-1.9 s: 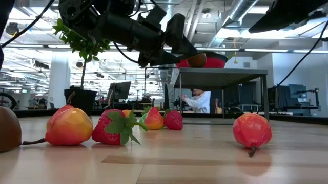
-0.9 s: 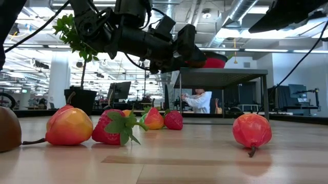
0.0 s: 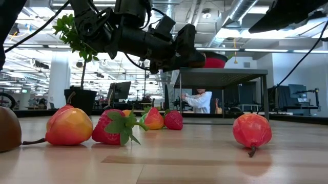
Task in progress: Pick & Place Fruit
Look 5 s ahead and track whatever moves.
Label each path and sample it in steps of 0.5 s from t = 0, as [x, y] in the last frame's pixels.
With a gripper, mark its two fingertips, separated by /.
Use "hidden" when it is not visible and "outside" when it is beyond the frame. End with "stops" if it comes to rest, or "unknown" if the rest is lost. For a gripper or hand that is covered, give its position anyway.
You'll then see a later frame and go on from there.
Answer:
brown kiwi: [196, 60] [191, 44] [186, 28] [183, 20] [184, 22] [187, 29] [191, 36] [194, 43] [196, 49] [198, 54] [198, 54]
robot's left gripper: [193, 65]/[204, 59] [193, 64]/[204, 59] [190, 44]/[200, 36] [177, 24]/[185, 16] [182, 27]/[190, 20] [188, 39]/[196, 33] [191, 45]/[200, 40] [190, 47]/[200, 41] [188, 47]/[200, 40] [184, 35]/[196, 26] [187, 33]/[192, 28]
robot's right gripper: [250, 32]/[250, 32] [250, 32]/[250, 32] [250, 32]/[250, 32] [246, 36]/[246, 36] [239, 41]/[239, 41] [236, 42]/[236, 42] [236, 42]/[236, 42] [236, 42]/[236, 42] [237, 44]/[237, 44] [239, 41]/[239, 41] [239, 41]/[239, 41]

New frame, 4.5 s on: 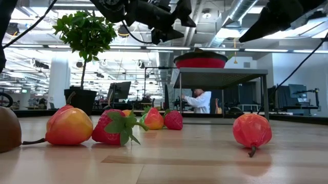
robot's left gripper: [184, 35]/[196, 26] [187, 33]/[192, 28] [187, 33]/[192, 28] [194, 27]/[198, 22] [186, 9]/[187, 6] outside outside outside outside outside outside

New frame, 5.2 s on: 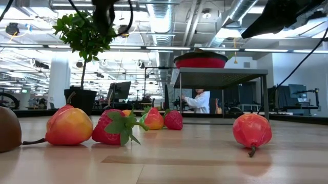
red-orange toy fruit: [126, 118] [126, 118] [126, 118] [126, 118] [126, 118] [126, 118] [126, 118] [126, 118] [126, 118] [125, 118] [126, 107]
robot's left gripper: outside [142, 51]/[142, 51] [137, 86]/[138, 86] [142, 90]/[142, 89] [133, 101]/[135, 98] [120, 112]/[124, 109] [121, 114]/[125, 110] [125, 123]/[129, 122] [127, 124]/[131, 123] stops

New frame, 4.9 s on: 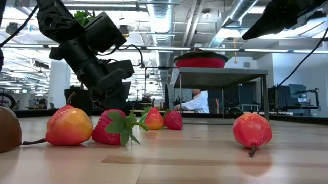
red-orange toy fruit: [125, 118] [129, 63] [133, 9] [150, 15] [166, 20] [183, 26] hidden hidden hidden hidden hidden
robot's left gripper: [128, 124]/[131, 123] [139, 75]/[142, 71] [140, 14]/[142, 6] [151, 11]/[153, 4] [170, 17]/[172, 12] [187, 28]/[190, 23] [187, 46]/[191, 44] [185, 46]/[190, 43] [188, 33]/[193, 28] [179, 18]/[179, 17] [168, 9]/[168, 8]
robot's right gripper: [243, 38]/[243, 38] [243, 38]/[243, 38] [236, 39]/[236, 39] [226, 38]/[226, 38] [234, 34]/[234, 34] [239, 41]/[239, 41] [239, 41]/[239, 41] [240, 42]/[240, 42] [240, 42]/[240, 42] [243, 36]/[243, 36] [250, 28]/[250, 28]

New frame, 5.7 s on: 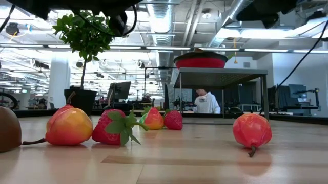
red-yellow toy pear: [154, 119] [154, 119] [154, 119] [154, 119] [154, 119] [154, 119] [154, 119] [154, 119] [154, 119] [154, 119] [157, 83]
robot's left gripper: outside [143, 6]/[143, 6] [154, 43]/[154, 42] [158, 50]/[158, 45] [159, 58]/[162, 39] [148, 74]/[151, 59] [150, 103]/[154, 94] [157, 126]/[164, 123] [158, 126]/[165, 124] [159, 126]/[163, 124] [165, 107]/[169, 102]
robot's right gripper: [237, 19]/[237, 19] [234, 13]/[234, 13] stops

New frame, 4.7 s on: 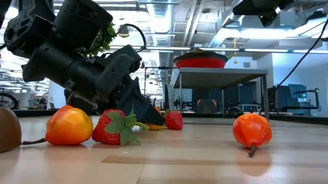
red-yellow toy pear: [155, 119] [159, 59] [162, 8] [161, 13] [177, 6] [181, 3] [183, 1] hidden hidden hidden hidden
robot's left gripper: [159, 126]/[164, 123] [171, 69]/[175, 60] [166, 14]/[169, 3] [165, 19]/[167, 9] [180, 12]/[182, 1] [187, 6]/outside [187, 5]/outside [188, 2]/outside outside stops
robot's right gripper: [234, 12]/[234, 12] [234, 12]/[234, 12] [228, 18]/[228, 18] [213, 16]/[213, 16] [214, 10]/[214, 10] outside outside outside outside outside outside

